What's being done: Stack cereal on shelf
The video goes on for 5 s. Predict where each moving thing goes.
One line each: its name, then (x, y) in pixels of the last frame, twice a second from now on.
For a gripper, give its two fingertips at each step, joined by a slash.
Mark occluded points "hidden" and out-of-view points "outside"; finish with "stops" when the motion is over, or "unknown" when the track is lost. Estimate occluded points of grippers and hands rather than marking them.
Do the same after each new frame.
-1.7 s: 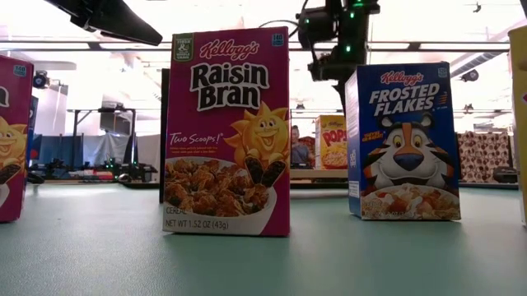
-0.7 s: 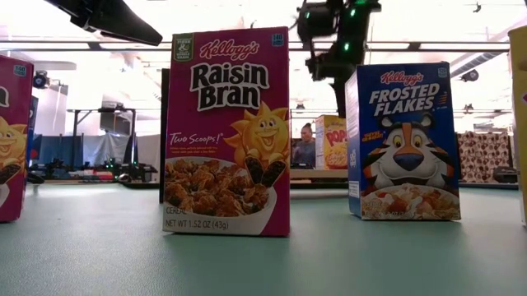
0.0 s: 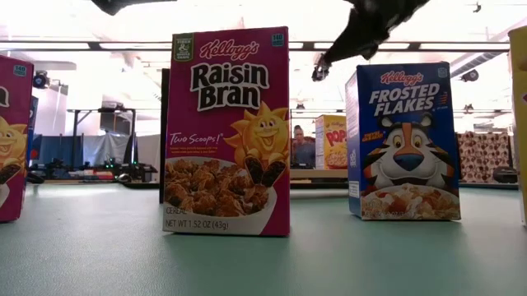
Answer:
blue Frosted Flakes cereal box: (403, 141) (403, 141) (403, 141) (403, 141) (403, 141) (403, 141) (403, 141) (403, 141) (401, 141) (399, 137) (375, 112)
robot's left gripper: outside outside outside outside (354, 25)/(381, 1) (368, 49)/(394, 31) (377, 54)/(407, 23) (380, 93)/(411, 72) (383, 92)/(406, 77) (386, 89)/(403, 78) (371, 66)/(385, 56)
robot's right gripper: (324, 57)/(324, 57) (349, 32)/(349, 32) (369, 10)/(369, 10) outside outside outside stops

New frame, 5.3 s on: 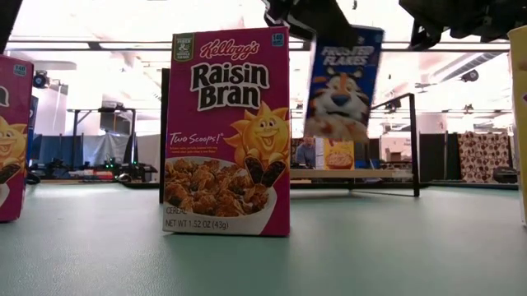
blue Frosted Flakes cereal box: (343, 84) (307, 107) (297, 121) (285, 126) (274, 130) (274, 133) hidden hidden hidden hidden hidden
robot's left gripper: (342, 44)/(350, 39) (308, 81)/(314, 82) (302, 94)/(308, 95) (276, 88)/(283, 86) (275, 106)/(282, 106) (274, 115)/(282, 115) (272, 117)/(280, 117) (271, 117)/(281, 117) (268, 110)/(278, 109) (264, 87)/(273, 83) (271, 103)/(272, 103)

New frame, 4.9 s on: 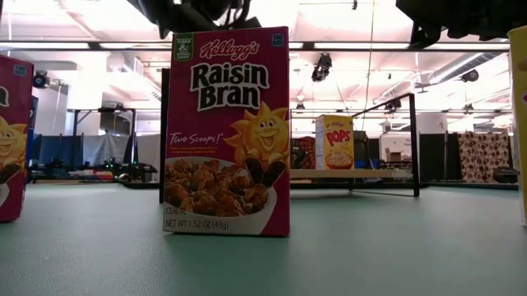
robot's left gripper: (270, 97)/(273, 96) (261, 116)/(261, 116) (265, 109)/(265, 109) (270, 33)/(270, 33) (238, 18)/(237, 18) (228, 27)/(228, 27) (218, 42)/(218, 42) (212, 33)/(212, 33) (219, 14)/(219, 14) stops

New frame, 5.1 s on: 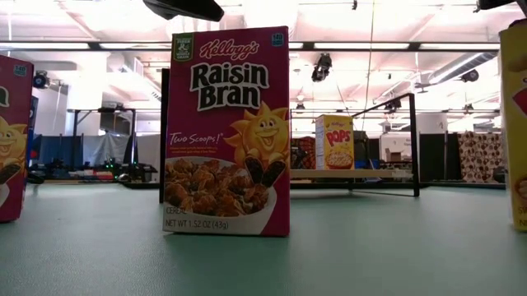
yellow Corn Pops cereal box: (517, 123) (507, 72) (384, 37) (348, 72) (355, 107) (356, 124) (354, 130) (348, 132) (348, 132) (350, 135) (349, 138)
robot's left gripper: (220, 14)/(219, 14) outside outside stops
robot's right gripper: outside outside outside (361, 45)/(357, 50) (360, 85)/(352, 86) (360, 100)/(352, 101) (358, 105)/(350, 107) (352, 107)/(345, 108) (351, 107)/(344, 108) (355, 113)/(349, 114) (349, 116)/(342, 116)

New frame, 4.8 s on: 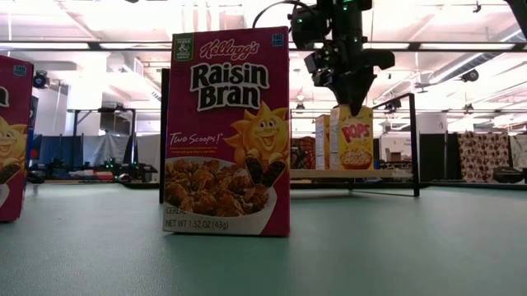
robot's right gripper: (354, 116)/(347, 117) (349, 116)/(341, 117) (352, 115)/(343, 114) (356, 114)/(347, 113) (344, 94)/(337, 93) (318, 114)/(316, 113) (326, 125)/(326, 125) (311, 104)/(311, 104) (314, 117)/(314, 117) (305, 88)/(306, 88) (316, 23)/(315, 24)

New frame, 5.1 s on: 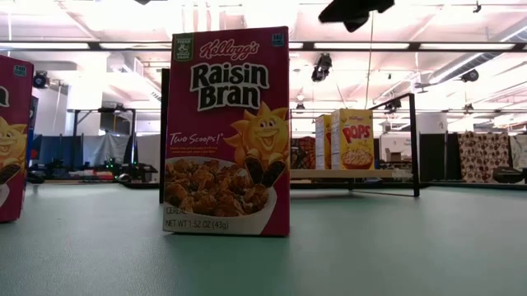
purple Raisin Bran cereal box: (228, 133) (228, 133) (228, 133) (228, 133) (228, 133) (228, 133) (228, 133) (229, 133) (233, 86) (251, 74) (233, 79)
robot's left gripper: outside outside (266, 1)/outside (263, 19)/outside (241, 77)/(235, 39) (246, 89)/(241, 51) (245, 88)/(240, 49) (243, 83)/(241, 58) (253, 43)/(248, 22) (259, 44)/(259, 42) (233, 55)/(236, 52)
robot's right gripper: (321, 13)/(319, 15) (349, 6)/(347, 8) outside outside outside outside outside outside outside outside outside

